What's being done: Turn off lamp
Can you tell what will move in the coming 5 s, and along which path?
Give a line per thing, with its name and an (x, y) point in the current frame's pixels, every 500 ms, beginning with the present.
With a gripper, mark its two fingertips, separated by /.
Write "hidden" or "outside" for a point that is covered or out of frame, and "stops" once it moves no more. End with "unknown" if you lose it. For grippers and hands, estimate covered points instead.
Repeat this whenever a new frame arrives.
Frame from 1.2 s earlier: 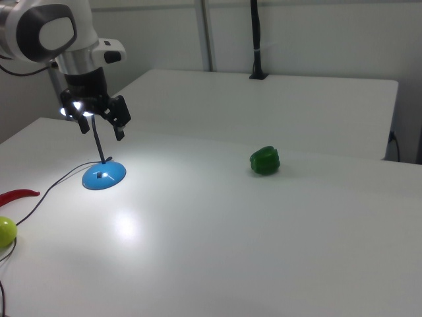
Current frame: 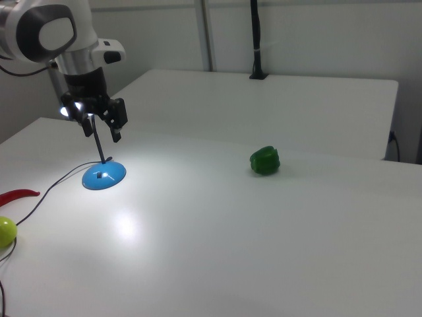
gripper: (118, 140)/(92, 135) (108, 144)/(103, 143) (103, 150)/(103, 150) (97, 159)/(96, 159) (97, 170)/(97, 170) (95, 179)/(95, 179) (101, 176)/(100, 176) (102, 173)/(102, 173) stops

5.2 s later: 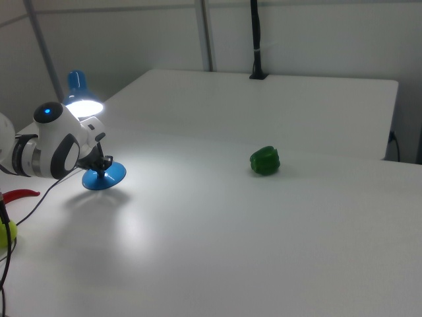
gripper: (102, 172)/(102, 172) (102, 173)/(102, 173) (102, 174)/(102, 174) (100, 180)/(99, 180) (96, 191)/(96, 191) (85, 198)/(78, 197) (88, 182)/(57, 178) (104, 155)/(74, 148) (121, 142)/(92, 135) (136, 130)/(104, 126) unknown

